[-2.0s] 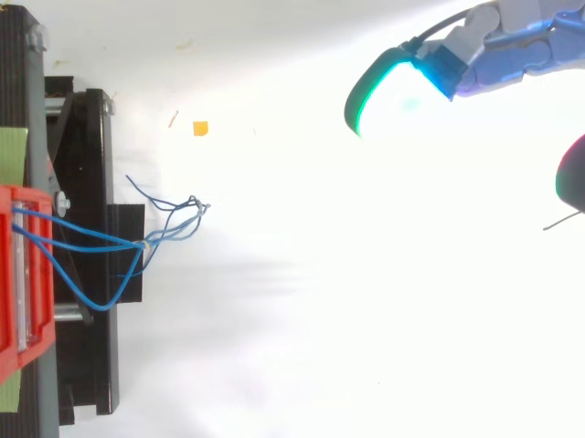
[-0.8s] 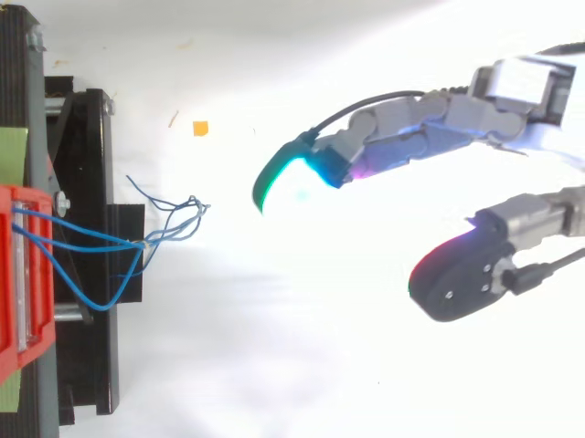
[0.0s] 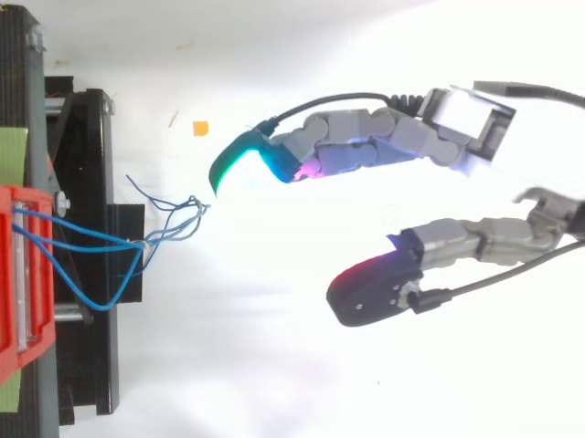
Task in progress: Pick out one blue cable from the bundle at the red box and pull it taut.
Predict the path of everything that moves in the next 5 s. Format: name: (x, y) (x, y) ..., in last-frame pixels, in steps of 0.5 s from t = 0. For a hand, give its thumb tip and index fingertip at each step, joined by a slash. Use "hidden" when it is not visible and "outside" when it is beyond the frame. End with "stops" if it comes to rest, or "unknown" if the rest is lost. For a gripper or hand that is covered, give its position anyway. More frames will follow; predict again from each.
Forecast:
robot hand: (324, 287)/(225, 202) (290, 273)/(203, 185) (259, 269)/(189, 179) (220, 258)/(162, 188) (206, 254)/(150, 194) (180, 266)/(122, 215) (158, 274)/(99, 233) (151, 268)/(103, 241) (146, 264)/(107, 249) (147, 265)/(112, 260) (147, 266)/(119, 271)

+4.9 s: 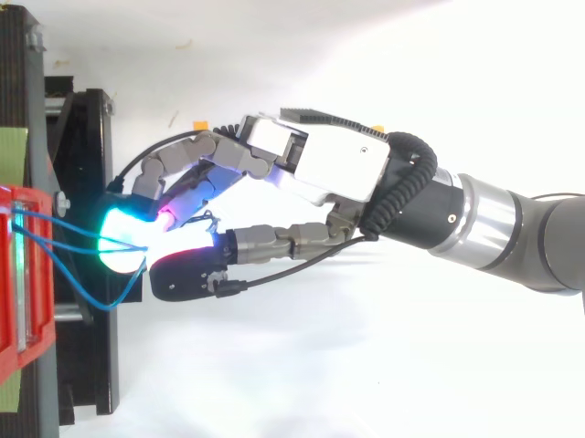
blue cable bundle: (128, 248) (123, 253) (118, 274) (124, 278) (138, 279) (151, 289) (158, 295) (159, 298) stops
robot hand: (148, 265)/(121, 269) (142, 269)/(113, 280) (133, 293)/(115, 306) (133, 301)/(118, 310) (151, 301)/(139, 306) (181, 307)/(169, 295) (193, 311)/(180, 295) (190, 311)/(182, 300) (184, 311)/(181, 306) (180, 309)/(173, 310) (176, 307)/(167, 311)

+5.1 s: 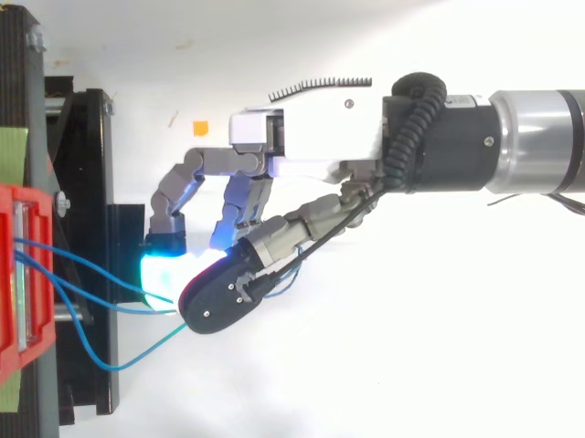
blue cable bundle: (159, 303) (161, 309) (165, 321) (168, 326) (174, 327) (183, 330) (192, 332) (185, 328) (178, 324) (171, 320) (172, 311)
robot hand: (175, 307)/(165, 311) (174, 310)/(162, 319) (188, 345)/(167, 343) (187, 357)/(167, 356) (186, 357)/(169, 354) (194, 362)/(177, 351) (201, 368)/(185, 347) (198, 364)/(185, 350) (196, 360)/(185, 354) (193, 357)/(185, 358) (201, 369)/(186, 357)

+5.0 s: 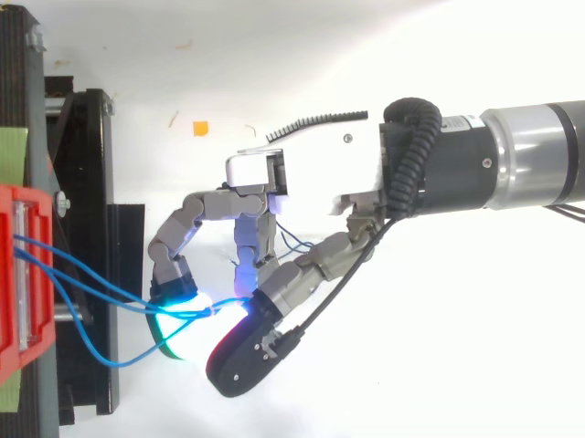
robot hand: (201, 369)/(186, 357) (197, 362)/(184, 358) (187, 351)/(183, 357) (188, 355)/(184, 357) (184, 350)/(185, 357) (181, 347)/(185, 357) (186, 357)/(185, 359) (198, 371)/(188, 360) (200, 373)/(189, 359) (191, 364)/(186, 358) (183, 356)/(184, 358)

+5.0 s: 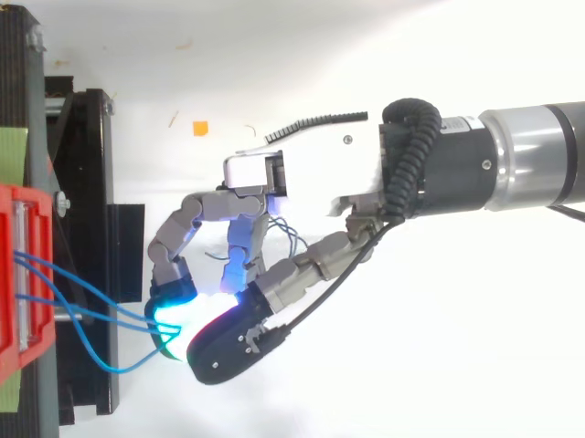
robot hand: (183, 356)/(184, 358) (199, 371)/(186, 359) (191, 364)/(185, 360) (197, 371)/(186, 360) (184, 352)/(175, 359) (180, 350)/(175, 358) (198, 374)/(181, 358) (213, 386)/(182, 362) (194, 367)/(187, 362) (169, 338)/(183, 363) (179, 356)/(177, 361)

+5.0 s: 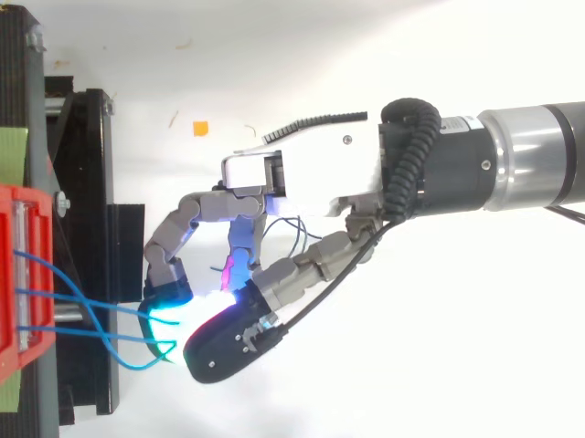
blue cable bundle: (172, 322) (178, 322) (185, 326) (188, 329) (186, 330) (187, 329) (194, 326) (200, 323) (202, 322) (195, 329) (191, 337)
robot hand: (179, 356)/(177, 361) (199, 375)/(180, 363) (215, 388)/(192, 364) (226, 396)/(200, 366) (230, 399)/(201, 369) (234, 398)/(202, 370) (236, 391)/(206, 366) (237, 385)/(209, 362) (240, 385)/(211, 362) (247, 383)/(225, 362) (248, 380)/(221, 367)

